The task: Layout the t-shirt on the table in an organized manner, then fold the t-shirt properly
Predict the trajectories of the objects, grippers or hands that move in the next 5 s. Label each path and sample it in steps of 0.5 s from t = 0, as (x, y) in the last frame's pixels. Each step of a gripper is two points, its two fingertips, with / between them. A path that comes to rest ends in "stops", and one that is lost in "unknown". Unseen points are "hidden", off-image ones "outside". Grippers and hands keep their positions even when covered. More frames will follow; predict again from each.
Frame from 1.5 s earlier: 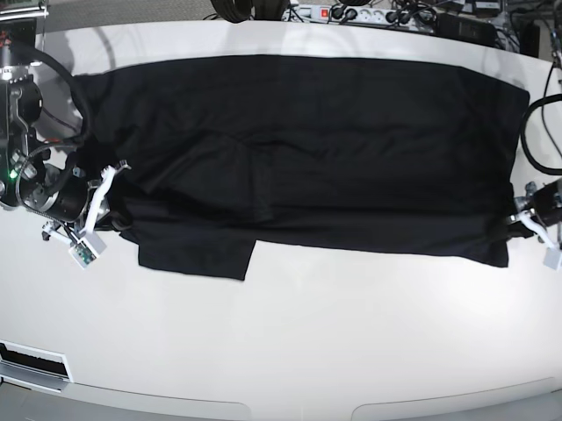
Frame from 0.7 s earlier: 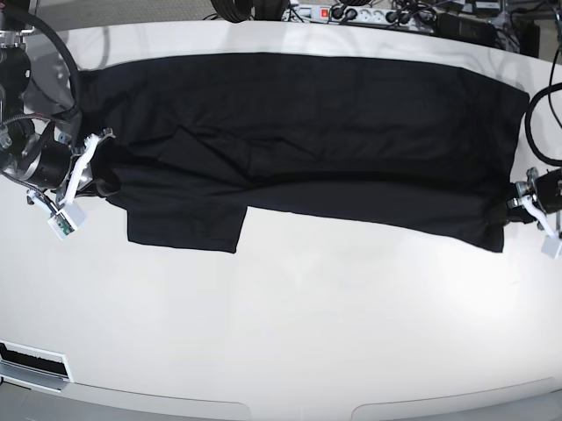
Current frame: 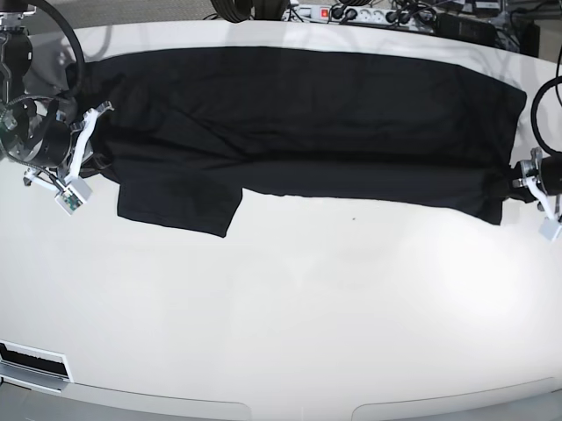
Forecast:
black t-shirt: (290, 130) (288, 127) (285, 125) (284, 124) (286, 124) (289, 122) (294, 119) stops
robot's left gripper: (497, 192)/(496, 192) (492, 164)/(491, 164) (499, 165)/(485, 167) (492, 170)/(478, 173) (492, 170)/(478, 174) (493, 174)/(479, 178) (494, 177)/(480, 181) (497, 194)/(484, 199) (530, 215)/(520, 223) (539, 197)/(530, 207) (539, 183)/(526, 193)
robot's right gripper: (114, 164)/(113, 166) (111, 161)/(110, 162) (89, 167)/(56, 187) (135, 227)/(105, 229) (159, 215)/(133, 212) (163, 235)/(161, 235) (197, 149)/(195, 150) (204, 72)/(203, 74) (169, 68)/(167, 70) (165, 89)/(145, 113) (173, 116)/(172, 117)

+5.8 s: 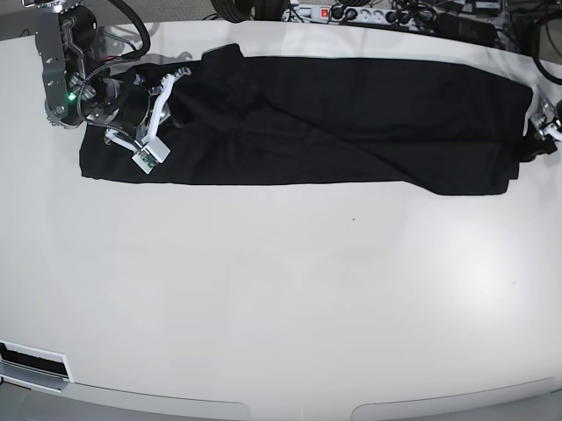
black t-shirt: (307, 123) (307, 123) (307, 123) (301, 114) (333, 119) (364, 124) (364, 124) (349, 127) (333, 126) (321, 125) (321, 125)
robot's left gripper: (541, 147)/(524, 155) (547, 145)/(527, 152) (511, 152)/(490, 153) (486, 144)/(484, 144) (516, 168)/(513, 167) outside/(560, 175) (528, 174)/(526, 174) (499, 185)/(497, 183) (435, 180)/(433, 178) (440, 191)/(436, 186) (511, 170)/(511, 170)
robot's right gripper: (189, 113)/(188, 114) (189, 113)/(188, 113) (191, 111)/(190, 112) (191, 111)/(190, 112) (196, 133)/(195, 134) (196, 143)/(195, 144) stops

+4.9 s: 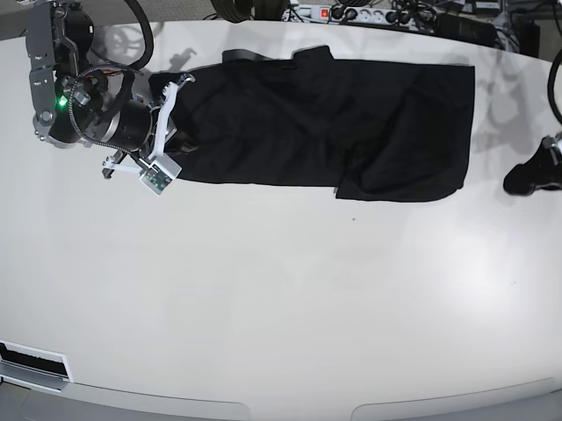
robot's left gripper: (512, 192)/(512, 192) (512, 149)/(492, 143) (484, 149)/(461, 143) (467, 152)/(440, 144) (467, 151)/(437, 150) (433, 151)/(426, 149) (411, 141)/(411, 141) (373, 114)/(372, 114) (379, 120)/(364, 109) (496, 172)/(477, 169) (525, 180)/(505, 175)
robot's right gripper: (197, 147)/(196, 148) (198, 147)/(197, 148) (198, 147)/(197, 148) (198, 147)/(197, 148) (198, 147)/(197, 148) (198, 147)/(197, 148) (198, 147)/(197, 148) (198, 147)/(197, 148) (200, 155)/(185, 167) (153, 155)/(118, 162) (179, 136)/(153, 137)

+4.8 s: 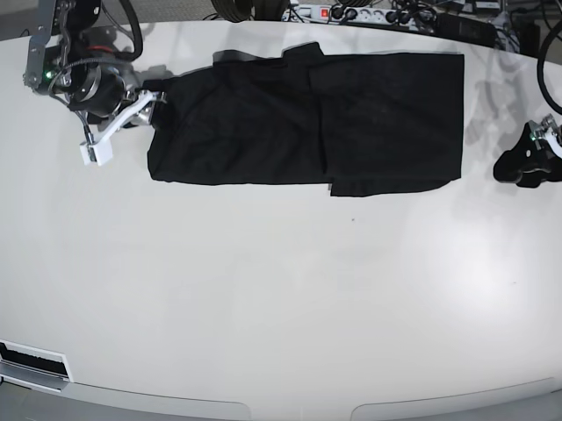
black t-shirt: (313, 121) (313, 121) (313, 121) (300, 124) (169, 143) (207, 133) (246, 123) (246, 123) (246, 123) (248, 124) (253, 129)
robot's left gripper: (523, 178)/(503, 173) (525, 179)/(505, 175) (525, 179)/(505, 175) (525, 181)/(505, 176) (525, 181)/(505, 176) (524, 181)/(504, 177) (518, 186)/(506, 183) (415, 139)/(414, 139) (264, 64)/(263, 64) (280, 103)/(280, 103) (305, 174)/(305, 174)
robot's right gripper: (170, 127)/(141, 129) (184, 137)/(160, 137) (199, 136)/(178, 136) (182, 153)/(179, 154) (83, 183)/(78, 185) (274, 122)/(270, 127) (352, 116)/(321, 175) (222, 226)/(221, 227) (194, 221)/(193, 223) (199, 196)/(198, 197) (174, 182)/(174, 183)

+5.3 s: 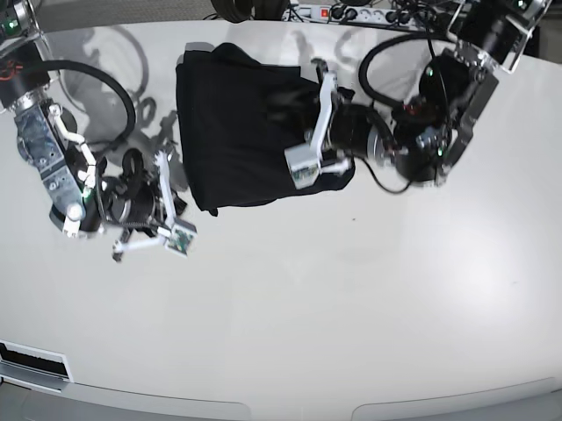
black t-shirt: (256, 132) (261, 129) (258, 166) (263, 160) (267, 154) (273, 150) (278, 146) stops
robot's left gripper: (279, 127)/(279, 127) (293, 67)/(293, 66) (338, 178)/(338, 178) (342, 248)/(342, 248) (380, 236)/(379, 236) (411, 218)/(411, 218) (384, 136)/(384, 136) (400, 27)/(400, 26) outside outside outside
robot's right gripper: (181, 199)/(180, 201) (228, 205)/(228, 206) (197, 158)/(197, 160) (163, 158)/(162, 159) (223, 147)/(222, 147) (235, 117)/(234, 118) (197, 112)/(196, 113) (137, 33)/(136, 34) outside outside outside

